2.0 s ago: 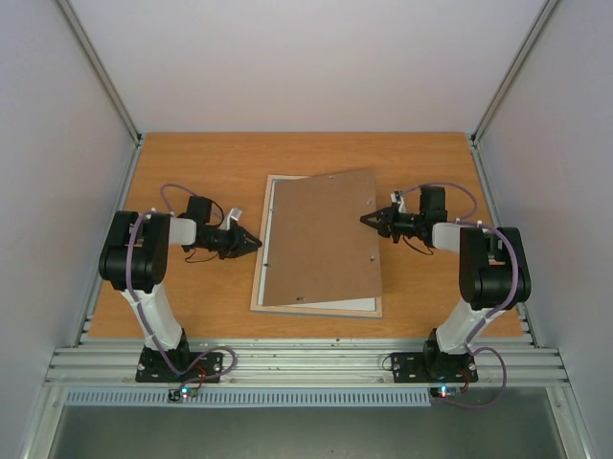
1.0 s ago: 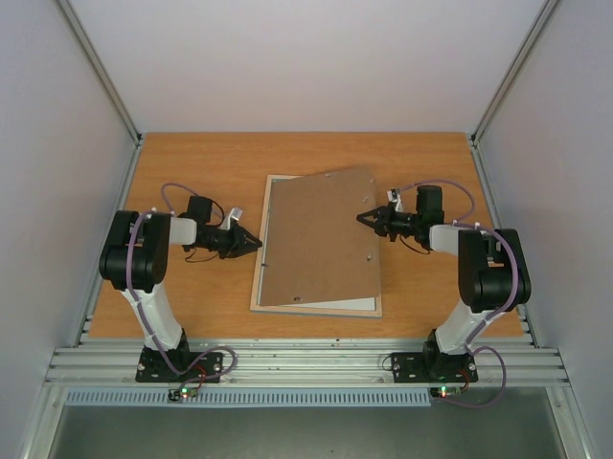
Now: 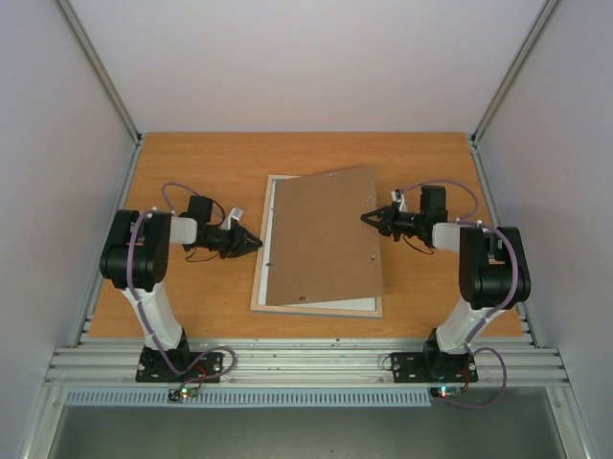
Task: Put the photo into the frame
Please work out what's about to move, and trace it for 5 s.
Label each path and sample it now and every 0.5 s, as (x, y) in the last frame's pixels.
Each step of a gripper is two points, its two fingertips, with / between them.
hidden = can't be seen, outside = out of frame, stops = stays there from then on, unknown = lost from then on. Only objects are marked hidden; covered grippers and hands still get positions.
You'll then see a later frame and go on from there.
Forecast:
robot's left gripper: (261, 247)/(264, 245) (261, 246)/(263, 244) (260, 246)/(265, 241) (259, 245)/(267, 239) (256, 243)/(264, 238) (248, 242)/(260, 238) (268, 259)/(278, 280) (283, 295)/(279, 318) (294, 302)/(289, 320) (295, 304)/(289, 320) (295, 309)/(292, 318)
robot's right gripper: (362, 219)/(362, 219) (356, 222)/(356, 222) (354, 224)/(356, 224) (347, 232)/(360, 232) (352, 228)/(374, 224) (350, 233)/(358, 229) (342, 262)/(346, 259) stops

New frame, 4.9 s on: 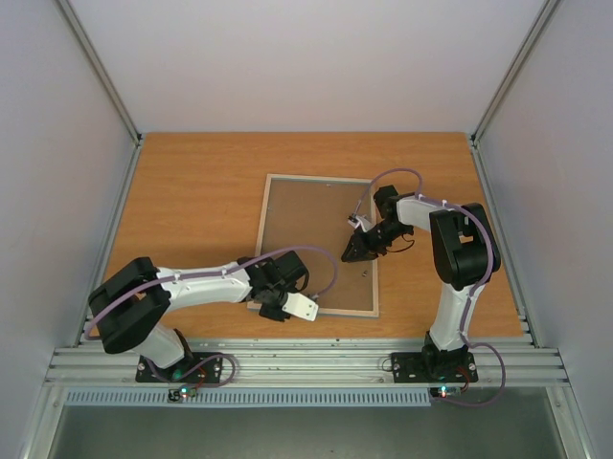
robot's left gripper: (295, 309)/(292, 318) (294, 311)/(292, 318) (317, 280)/(316, 291) (327, 269)/(328, 277) (320, 269)/(321, 277) (320, 269)/(321, 277) (321, 269)/(322, 277) (322, 270)/(322, 277) (320, 271)/(320, 278) (327, 232)/(330, 239) (326, 228)/(329, 234)
robot's right gripper: (345, 262)/(347, 260) (345, 261)/(347, 260) (354, 242)/(358, 239) (382, 270)/(395, 252) (373, 281)/(386, 264) (366, 275)/(379, 260) (369, 276)/(380, 259) (380, 270)/(385, 259) (377, 250)/(387, 239) (376, 245)/(384, 241) (368, 248)/(374, 244)

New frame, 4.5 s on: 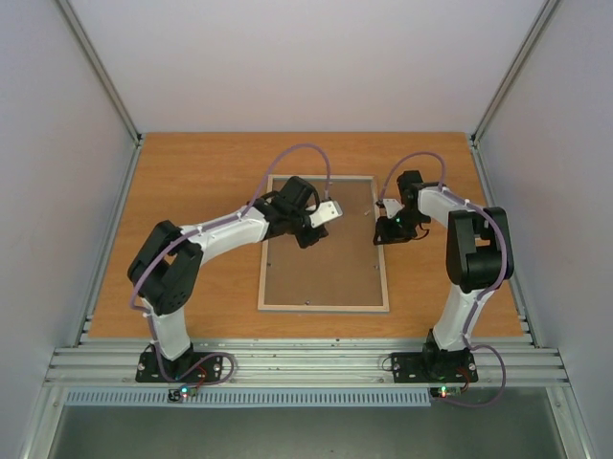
brown backing board: (323, 243) (319, 244) (315, 246) (314, 246) (314, 246) (314, 246) (316, 246) (321, 248) (316, 260) (313, 265) (312, 266)
blue wooden picture frame: (323, 243) (319, 244) (315, 246) (314, 246) (314, 246) (314, 246) (316, 246) (321, 248) (316, 260) (313, 265) (312, 266)
robot's left gripper: (327, 230)/(330, 237) (325, 229)/(328, 235) (316, 237)/(318, 243) (315, 238)/(317, 242) (315, 238)/(317, 242) (315, 238)/(317, 242) (314, 237)/(316, 242) (314, 237)/(316, 241) (295, 179)/(304, 191) (299, 193)/(308, 206) (302, 191)/(310, 202)
robot's right gripper: (376, 245)/(383, 240) (368, 248)/(374, 244) (362, 229)/(376, 220) (360, 221)/(376, 213) (357, 213)/(373, 206) (360, 216)/(374, 206) (367, 219)/(374, 211) (371, 217)/(376, 212) (363, 224)/(368, 219) (357, 227)/(360, 224) (357, 227)/(360, 224)

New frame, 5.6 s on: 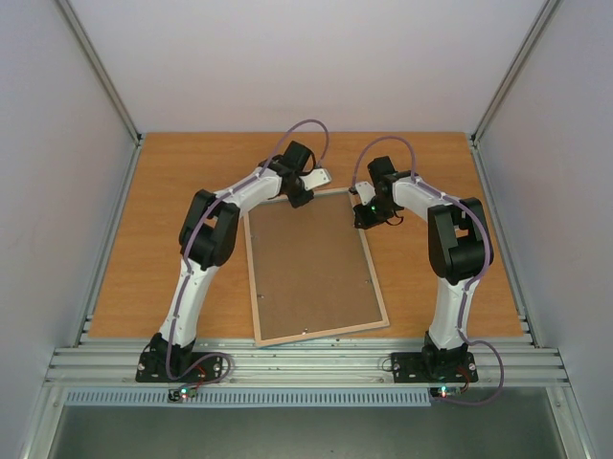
brown backing board: (312, 266) (312, 266) (312, 266) (312, 266) (312, 266) (312, 266) (312, 265) (315, 258) (321, 246) (325, 241) (325, 236)
blue wooden picture frame: (312, 266) (312, 266) (312, 266) (312, 266) (312, 266) (312, 266) (312, 265) (315, 259) (321, 248) (325, 243) (325, 238)
robot's left gripper: (309, 193)/(312, 199) (310, 191)/(312, 198) (284, 176)/(292, 189) (271, 204)/(280, 218) (265, 223)/(274, 237) (331, 304)/(330, 324) (336, 325)/(332, 343) (331, 322)/(330, 328) (331, 311)/(330, 313) (337, 306)/(337, 309) (337, 302)/(337, 305)
robot's right gripper: (357, 227)/(360, 224) (357, 227)/(360, 224) (357, 221)/(365, 214) (362, 218)/(371, 211) (371, 239)/(380, 233) (391, 230)/(401, 227) (391, 229)/(400, 227) (390, 230)/(399, 227) (381, 234)/(394, 238) (375, 236)/(380, 246) (369, 231)/(370, 234)

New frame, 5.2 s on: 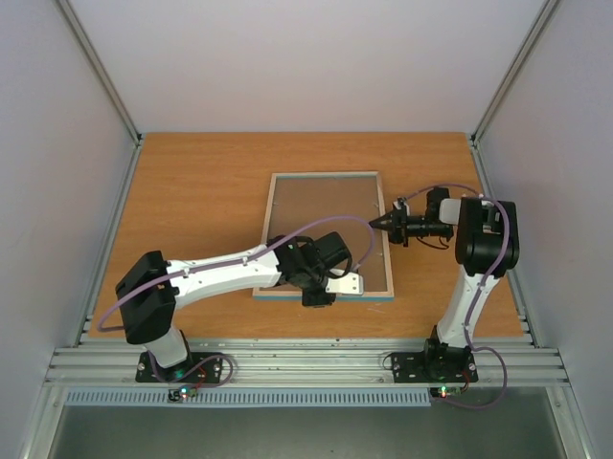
brown backing board: (325, 234) (342, 204) (354, 181) (361, 163) (332, 198) (322, 222) (312, 246) (308, 257) (308, 260) (310, 266) (313, 263)
blue wooden picture frame: (325, 236) (342, 206) (355, 182) (363, 163) (334, 198) (324, 222) (313, 246) (309, 257) (309, 260) (311, 266) (313, 263)
robot's left gripper: (334, 295)/(333, 300) (285, 198)/(300, 235) (213, 172)/(244, 192) (210, 173)/(239, 188) (255, 142)/(283, 171) (296, 158)/(316, 192) (318, 175)/(335, 207) (330, 182)/(345, 210) (332, 177)/(347, 200) (343, 191)/(353, 208) (342, 192)/(351, 213)
robot's right gripper: (370, 227)/(371, 230) (381, 194)/(383, 196) (404, 151)/(408, 150) (398, 159)/(401, 156) (365, 194)/(367, 193) (351, 226)/(352, 225) (347, 233)/(349, 232) (347, 235)/(348, 235) (348, 239)/(349, 238) (348, 243)/(350, 243) (349, 247)/(350, 247)

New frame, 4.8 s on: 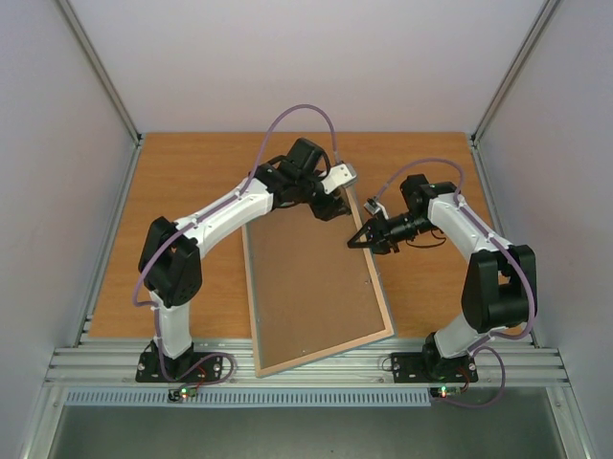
brown backing board: (311, 273) (315, 242) (346, 196) (356, 185) hidden hidden hidden hidden hidden hidden hidden
blue wooden picture frame: (312, 273) (316, 242) (347, 196) (352, 187) (328, 203) (312, 218) (312, 229) (313, 234) stops
hot-air balloon photo: hidden hidden hidden hidden hidden (313, 216) (313, 227) (313, 233) stops
robot's left gripper: (345, 197)/(353, 214) (308, 164)/(325, 188) (214, 144)/(244, 154) (171, 145)/(202, 144) (162, 146)/(194, 143) (164, 151)/(195, 148) (165, 153)/(196, 150) (161, 161)/(194, 158) (166, 185)/(199, 185) (180, 188)/(211, 193) (233, 168)/(258, 177)
robot's right gripper: (349, 247)/(350, 247) (353, 226)/(355, 224) (376, 189)/(378, 184) (361, 182)/(362, 174) (318, 222)/(316, 216) (309, 253)/(303, 241) (309, 282)/(296, 257) (307, 284)/(300, 248) (351, 244)/(360, 211) (362, 257)/(369, 227) (366, 325)/(356, 294)

